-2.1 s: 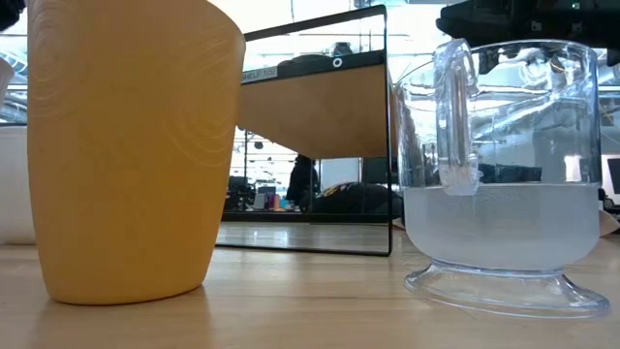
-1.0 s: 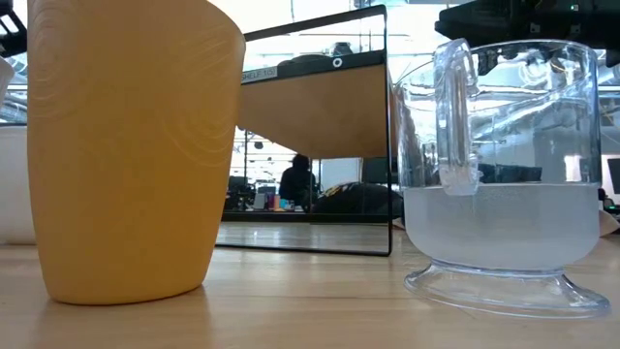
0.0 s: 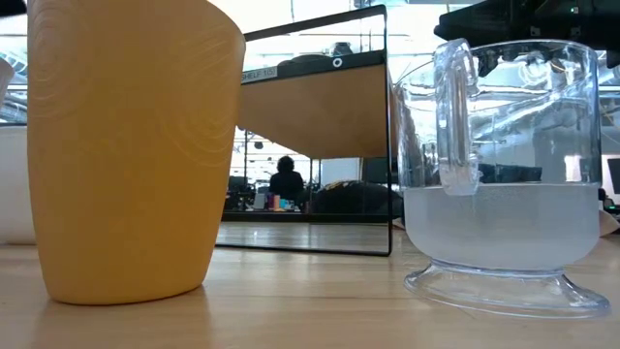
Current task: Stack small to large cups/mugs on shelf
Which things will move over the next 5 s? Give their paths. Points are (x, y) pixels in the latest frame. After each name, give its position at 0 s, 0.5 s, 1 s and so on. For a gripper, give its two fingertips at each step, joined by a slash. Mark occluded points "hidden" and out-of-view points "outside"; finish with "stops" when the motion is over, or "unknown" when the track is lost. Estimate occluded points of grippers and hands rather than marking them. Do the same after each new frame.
right gripper: (434, 31)/(440, 16) (434, 33)/(440, 18) (434, 34)/(440, 20) (433, 36)/(440, 22) (433, 37)/(440, 23) (433, 37)/(440, 23) (434, 40)/(440, 27) stops

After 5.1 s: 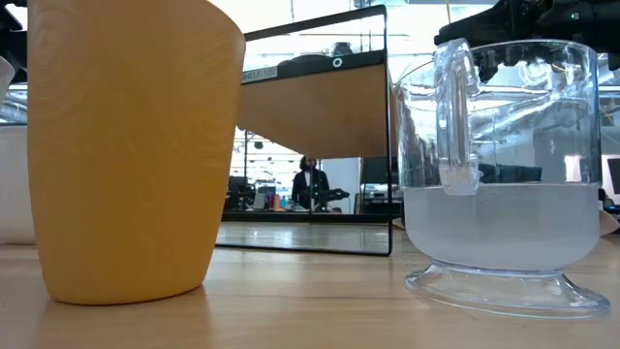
small white cup: (2, 83) (2, 83) hidden hidden hidden (2, 12) (14, 31) hidden hidden hidden hidden

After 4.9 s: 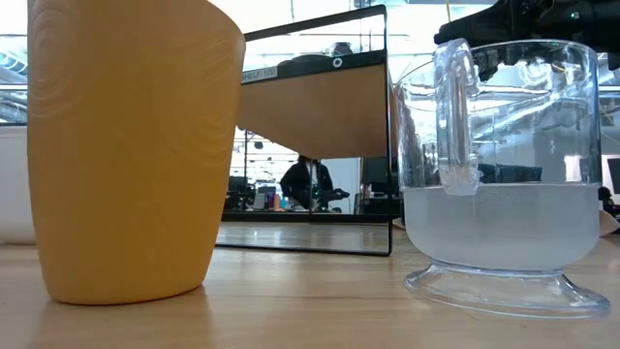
small white cup: hidden hidden (267, 0) (263, 1) (260, 6) (265, 22) (269, 28) (272, 34) (271, 37) (271, 39) (275, 40)
left gripper: outside outside outside outside outside (235, 11)/(290, 6) (239, 18)/(299, 12) (242, 25)/(306, 19) (241, 30)/(305, 25) (241, 34)/(305, 30) (240, 36)/(306, 32)
right gripper: (434, 40)/(440, 28) (434, 40)/(440, 28) (434, 41)/(440, 29) (434, 41)/(440, 29) (434, 43)/(440, 31) (436, 45)/(440, 34) (439, 49)/(443, 36) (442, 51)/(446, 39) stops

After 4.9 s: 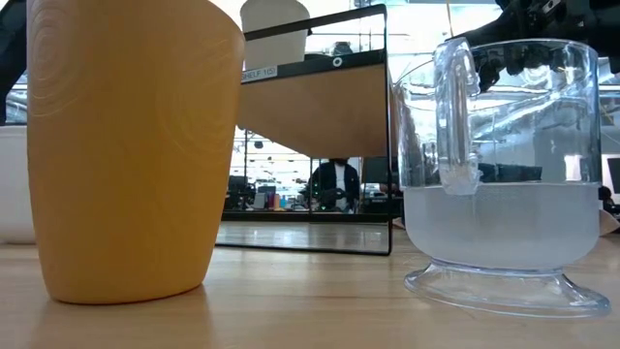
right gripper: (443, 52)/(447, 40) (443, 52)/(447, 40) (443, 52)/(446, 40) (443, 52)/(446, 40) (443, 52)/(446, 40) (443, 52)/(446, 40) (442, 45)/(445, 32) (442, 17)/(449, 5) (469, 37)/(475, 23) outside outside

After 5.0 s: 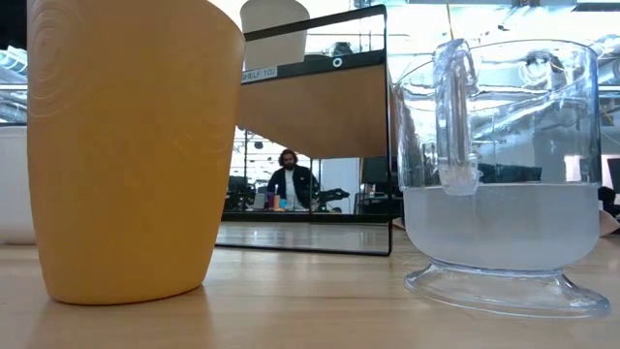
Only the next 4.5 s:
left gripper: outside outside outside outside outside (170, 24)/(275, 30) (174, 37)/(284, 42) (176, 55)/(286, 62) (177, 53)/(287, 59) (178, 50)/(288, 55)

